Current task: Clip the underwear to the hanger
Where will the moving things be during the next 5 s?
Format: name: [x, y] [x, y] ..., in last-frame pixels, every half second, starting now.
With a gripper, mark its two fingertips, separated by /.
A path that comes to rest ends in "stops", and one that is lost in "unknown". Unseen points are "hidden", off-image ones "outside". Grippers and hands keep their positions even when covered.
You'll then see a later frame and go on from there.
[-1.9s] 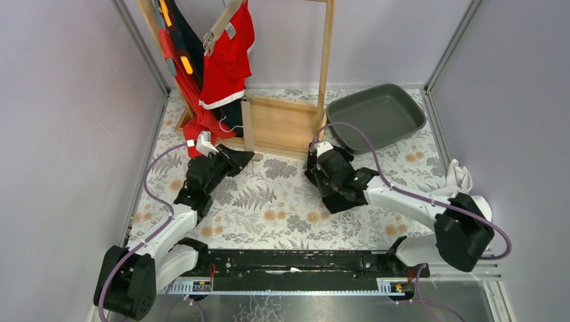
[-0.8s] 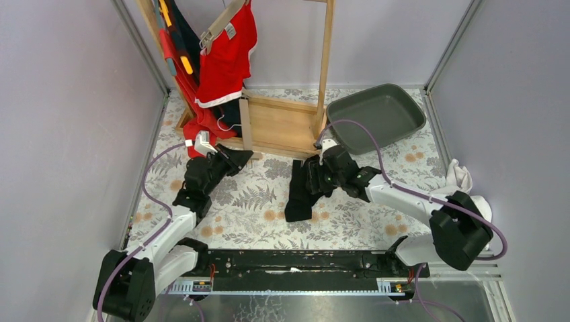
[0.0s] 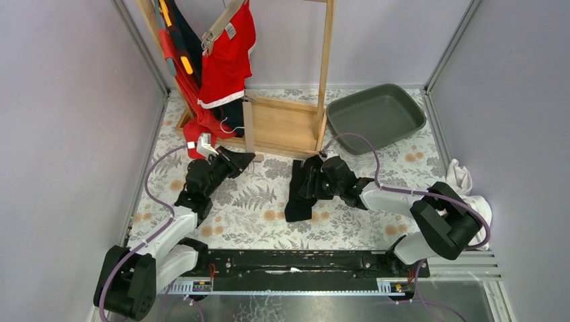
black underwear: [307, 187] [306, 187] [306, 187] [303, 183] [301, 180] [300, 176] stops
wooden clip hanger: [247, 127] [247, 127] [248, 128] [259, 130] [263, 133] [265, 133] [266, 133] [267, 133] [270, 133] [272, 129] [275, 129]
robot's left gripper: [254, 155]/[254, 154] [254, 155]/[255, 154] [254, 156]/[255, 155] [263, 158]/[264, 157] [266, 163]/[266, 163] [269, 165]/[270, 165] [269, 164]/[269, 163] [270, 163]/[271, 163] [273, 163]/[273, 162] [274, 159]/[275, 159] [276, 159]/[276, 159]
robot's right gripper: [299, 193]/[311, 195] [297, 188]/[309, 191] [306, 192]/[306, 192] [299, 179]/[299, 179] [297, 169]/[297, 169] [296, 164]/[296, 164] [299, 157]/[299, 157] [298, 156]/[298, 156] [297, 157]/[298, 157] stops

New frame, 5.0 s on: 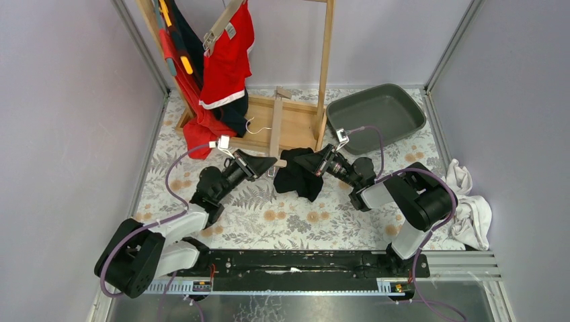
wooden clip hanger: [275, 129] [281, 130] [283, 131] [283, 132] [283, 132] [283, 131] [283, 129] [282, 129] [282, 129] [281, 142] [284, 155]
robot's right gripper: [295, 159]/[295, 159] [294, 161]/[294, 161] [294, 162]/[294, 162] [295, 163]/[295, 163] [295, 165]/[295, 165] [294, 165]/[294, 165] [292, 163]/[292, 163] [291, 162]/[291, 162] [291, 162]/[291, 162] [291, 162]/[291, 162] [293, 173]/[293, 173]

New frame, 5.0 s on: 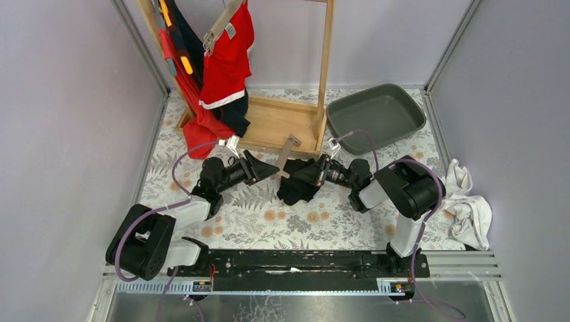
black underwear: [298, 181] [302, 188] [303, 189] [303, 189] [303, 189] [304, 188] [305, 190] [304, 194] [302, 196] stops
wooden clip hanger: [284, 156] [290, 171] [291, 173] [291, 173] [289, 173] [288, 172] [288, 174] [286, 180] [283, 185] stops
robot's left gripper: [275, 171]/[279, 169] [255, 171]/[268, 167] [257, 164]/[269, 159] [261, 159]/[271, 154] [263, 158]/[273, 153] [264, 158]/[273, 152] [265, 157]/[273, 151] [270, 151]/[275, 145] [275, 146]/[279, 141] [279, 145]/[279, 144] [278, 147]/[278, 147]
robot's right gripper: [294, 175]/[294, 175] [303, 197]/[304, 197] [301, 156]/[313, 156] [296, 168]/[308, 169] [288, 162]/[299, 163] [284, 162]/[288, 163] [282, 165]/[283, 165] [280, 170]/[280, 170] [276, 173]/[276, 173] [275, 172]/[276, 173] [279, 172]/[284, 173]

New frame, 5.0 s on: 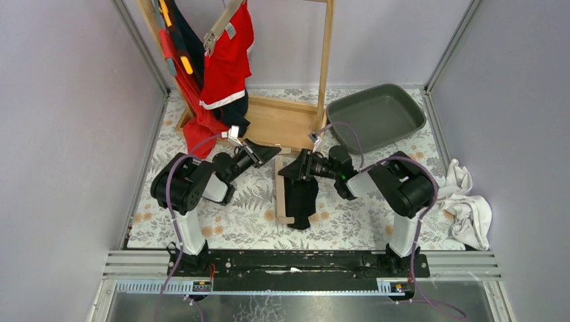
black underwear: [301, 198] [296, 205] [293, 210] [291, 212] [298, 195] [304, 186] [305, 187] [305, 188] [303, 191] [299, 197] [296, 203]
wooden clip hanger: [281, 188] [272, 202] [266, 209] [264, 213] [270, 202] [276, 191] [277, 188] [277, 187] [274, 192] [269, 198] [267, 204]
robot's left gripper: [278, 147]/[278, 147] [277, 163]/[277, 163] [275, 169]/[276, 169] [275, 173]/[276, 173] [281, 164]/[282, 163] [288, 148]/[288, 148] [289, 150]/[289, 149] [286, 148]/[286, 148] [285, 151]/[285, 151] [280, 161]/[281, 161] [279, 171]/[280, 171]
robot's right gripper: [279, 172]/[284, 173] [294, 166]/[306, 166] [297, 177]/[309, 176] [299, 180]/[300, 180] [303, 159]/[303, 159] [310, 149]/[310, 149] [304, 144]/[310, 143] [301, 144]/[311, 142] [304, 158]/[314, 155] [306, 164]/[317, 161] [291, 172]/[301, 167]

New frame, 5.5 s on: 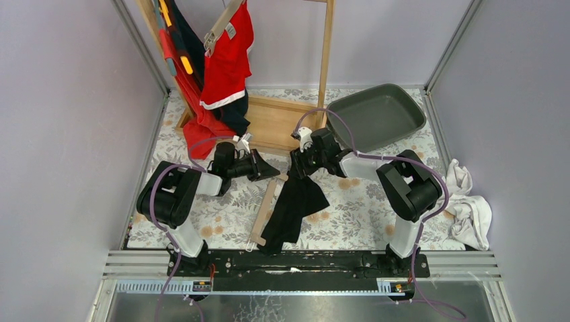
black underwear: [292, 209] [292, 209] [292, 208] [295, 199] [299, 192] [299, 190] [300, 189] [301, 187] [303, 185] stops
wooden clip hanger: [264, 210] [264, 210] [264, 210] [266, 205] [266, 202] [268, 200] [271, 199] [275, 198] [277, 196] [280, 195] [283, 193]
robot's left gripper: [278, 172]/[279, 172] [278, 172]/[278, 171] [278, 171]/[278, 171] [276, 166]/[276, 165] [270, 164]/[271, 163] [271, 160]/[271, 160] [275, 159]/[276, 158] [279, 158]/[279, 158] [283, 156]/[283, 155] [285, 155]/[285, 155] [287, 152]/[287, 152]
robot's right gripper: [289, 174]/[298, 169] [290, 178]/[297, 173] [292, 175]/[292, 175] [294, 163]/[295, 163] [299, 157]/[299, 157] [299, 155]/[300, 155] [299, 154]/[299, 154] [298, 153]/[298, 153] stops

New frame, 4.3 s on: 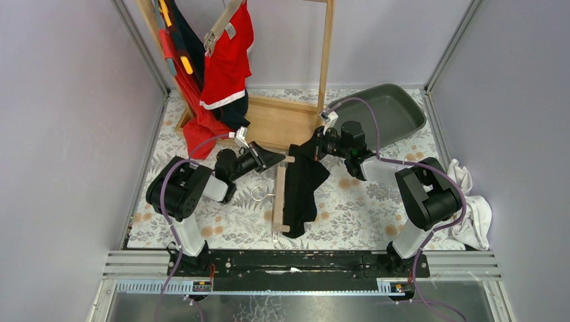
black underwear: [304, 185] [305, 184] [307, 183] [308, 183] [308, 183] [310, 180] [311, 163] [310, 163] [308, 166] [305, 163] [302, 158]
wooden clip hanger: [279, 196] [281, 194] [284, 192] [286, 192] [286, 192] [288, 188] [288, 170] [289, 167] [289, 166] [286, 164] [283, 159]
robot's left gripper: [284, 156]/[284, 156] [285, 153]/[285, 153] [288, 152]/[289, 152] [289, 152]/[289, 152] [288, 153]/[291, 151] [277, 153]/[281, 151] [268, 158]/[273, 156] [265, 166]/[272, 163] [265, 169]/[273, 165] [264, 171]/[272, 166] [265, 174]/[272, 170]
robot's right gripper: [297, 149]/[297, 149] [296, 150]/[297, 150] [296, 150]/[297, 150] [297, 149]/[297, 149] [297, 149]/[297, 149] [301, 146]/[301, 146] [301, 131]/[301, 131] [304, 126]/[315, 125] [287, 166]/[297, 165] [283, 176]/[291, 176] [283, 175]/[283, 175]

